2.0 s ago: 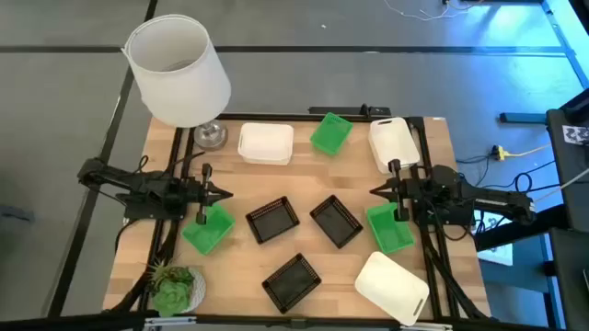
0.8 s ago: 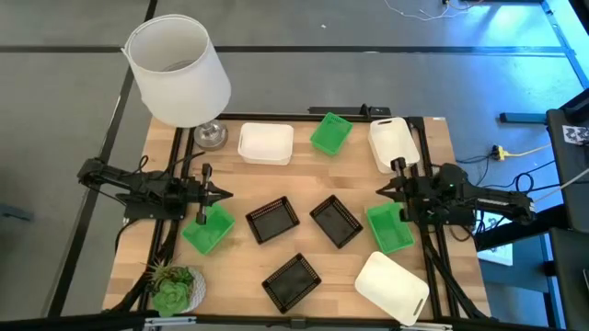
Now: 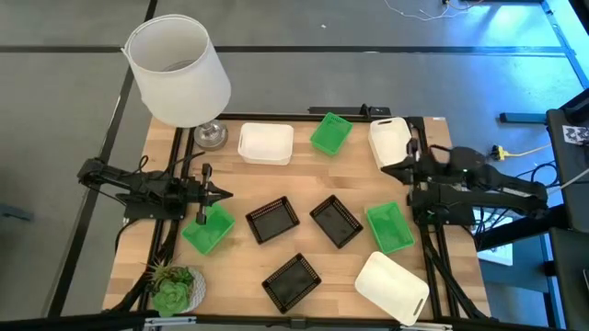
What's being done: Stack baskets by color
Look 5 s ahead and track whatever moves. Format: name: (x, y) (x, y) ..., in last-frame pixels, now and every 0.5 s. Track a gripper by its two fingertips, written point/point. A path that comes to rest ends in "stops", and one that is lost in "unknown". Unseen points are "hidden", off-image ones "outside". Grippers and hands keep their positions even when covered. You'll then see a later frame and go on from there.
black plastic basket: (337, 221) (337, 221) (337, 221) (337, 221) (337, 221) (337, 221) (337, 221) (337, 221) (332, 218) (309, 206) (286, 193)
robot's right gripper: (378, 169)/(378, 168) (363, 168)/(363, 167) (362, 172)/(362, 172) (358, 167)/(358, 167) (344, 160)/(345, 159) (340, 181)/(340, 171) (335, 193)/(332, 183) (332, 199)/(328, 190) (329, 204)/(326, 196) (319, 194)/(319, 194) (320, 181)/(320, 181)

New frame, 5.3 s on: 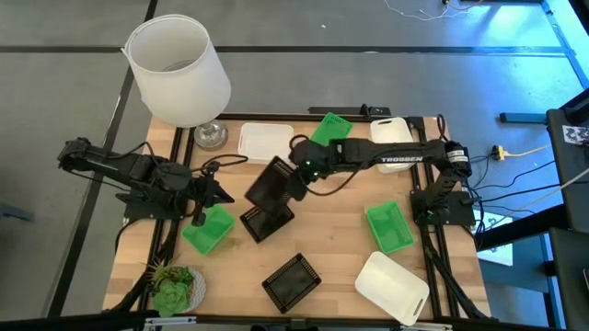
black plastic basket: (272, 186) (263, 210) (268, 209) (276, 208) (277, 211) (275, 202) (277, 202) (279, 207) (280, 213) (276, 215) (273, 218)
black plastic basket: (267, 219) (267, 219) (270, 216) (277, 211) (278, 213) (279, 213) (279, 213) (280, 214) (280, 215) (276, 217) (273, 219)
robot's left gripper: (235, 202)/(235, 202) (235, 202)/(235, 202) (234, 203)/(234, 203) (235, 203)/(235, 203) (235, 201)/(235, 201) (235, 201)/(235, 201) (234, 202)/(234, 202) (234, 202)/(234, 202) (234, 202)/(234, 202) (234, 202)/(234, 202) (229, 215)/(229, 215)
robot's right gripper: (289, 178)/(289, 178) (279, 200)/(279, 200) (285, 201)/(285, 201) (294, 199)/(294, 199) (296, 198)/(296, 198) (297, 196)/(297, 196) (300, 197)/(300, 197) (300, 203)/(300, 203) (298, 204)/(300, 202) (288, 200)/(290, 198) (291, 210)/(291, 207)

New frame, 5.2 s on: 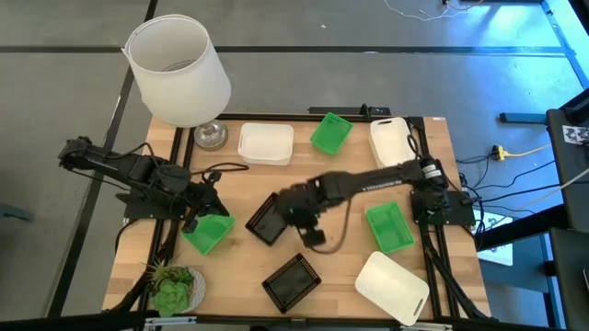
robot's left gripper: (230, 215)/(230, 215) (235, 211)/(235, 211) (237, 208)/(237, 208) (254, 208)/(254, 210) (247, 217)/(247, 220) (225, 222)/(226, 225) (228, 222)/(230, 225) (232, 228)/(234, 231) (230, 225)/(231, 228) (220, 223)/(222, 226) (222, 222)/(224, 224)
robot's right gripper: (298, 226)/(298, 223) (310, 245)/(309, 242) (315, 253)/(313, 250) (320, 261)/(318, 258) stops

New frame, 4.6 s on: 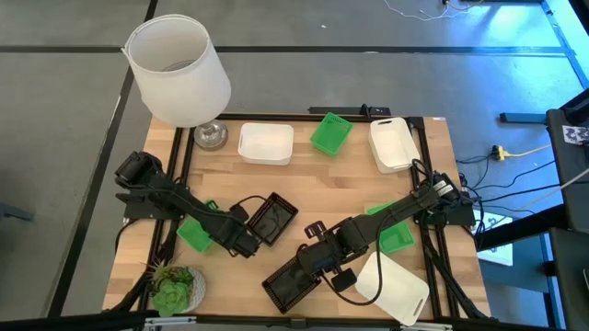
green plastic basket: (202, 225) (200, 222) (199, 219) (208, 212) (234, 193) (267, 166) (301, 140) (300, 147) (279, 154) (265, 158) (260, 158)
robot's left gripper: (220, 223)/(222, 226) (222, 222)/(224, 224) (214, 227)/(214, 227) (219, 220)/(219, 220) (263, 200)/(263, 200) (305, 175)/(305, 175) (324, 149)/(324, 149) (316, 164)/(316, 164) (288, 173)/(288, 173) (275, 178)/(275, 178) (272, 176)/(272, 176)
robot's right gripper: (321, 262)/(320, 260) (322, 262)/(320, 260) (322, 262)/(320, 259) (329, 240)/(328, 236) (351, 221)/(351, 217) (359, 214)/(360, 211) (358, 211)/(359, 207) (353, 173)/(355, 170) (356, 151)/(357, 149) (327, 136)/(328, 134) (328, 128)/(330, 127)

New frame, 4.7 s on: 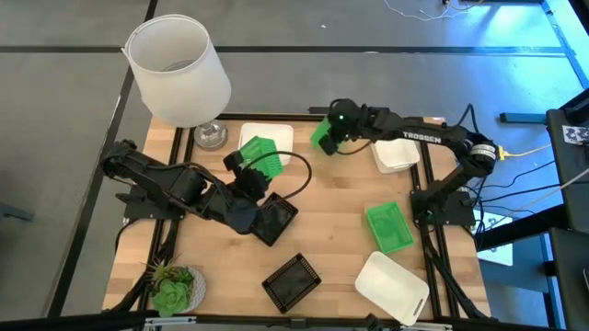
green plastic basket: (260, 158) (259, 158) (259, 157) (259, 157) (260, 154) (282, 149) (311, 150) (321, 157) (321, 161) stops
green plastic basket: (331, 133) (331, 134) (329, 138) (324, 160) (323, 165) stops
robot's left gripper: (273, 178)/(273, 178) (271, 176)/(271, 176) (271, 177)/(271, 177) (272, 178)/(272, 178) (272, 177)/(272, 177) (296, 154)/(296, 154) (332, 157)/(332, 157) (338, 159)/(338, 159) stops
robot's right gripper: (329, 131)/(330, 129) (326, 134)/(327, 133) (321, 150)/(323, 149) (318, 175)/(319, 174) (319, 177)/(320, 175) (333, 188)/(334, 185) (344, 213)/(345, 209) (351, 221)/(351, 218) (351, 221)/(352, 218) (353, 220)/(353, 217) (358, 220)/(359, 217)

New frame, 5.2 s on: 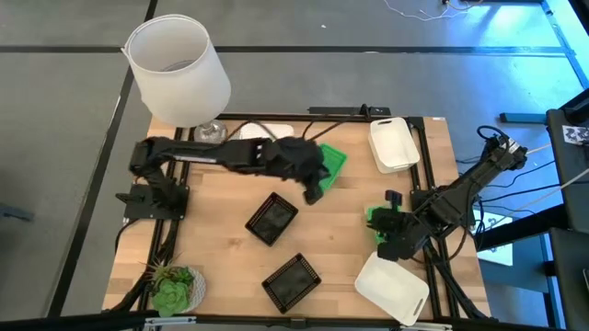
green plastic basket: (390, 227) (390, 227) (389, 227) (389, 227) (392, 225) (380, 209) (356, 183) (332, 158) (326, 154) stops
robot's left gripper: (330, 170)/(331, 174) (317, 196)/(317, 200) (311, 220)/(311, 225) (311, 220)/(311, 224) (311, 220)/(310, 225) (310, 220)/(310, 225) (309, 220)/(309, 225) (308, 215)/(307, 220) (298, 203)/(298, 208) stops
robot's right gripper: (368, 226)/(368, 223) (378, 223)/(380, 221) (377, 223)/(379, 221) (377, 222)/(379, 220) (373, 232)/(379, 227) (374, 227)/(374, 227) (359, 215)/(359, 214) (341, 173)/(341, 173) (336, 167)/(336, 167) (337, 168)/(336, 167) (334, 170)/(331, 168)

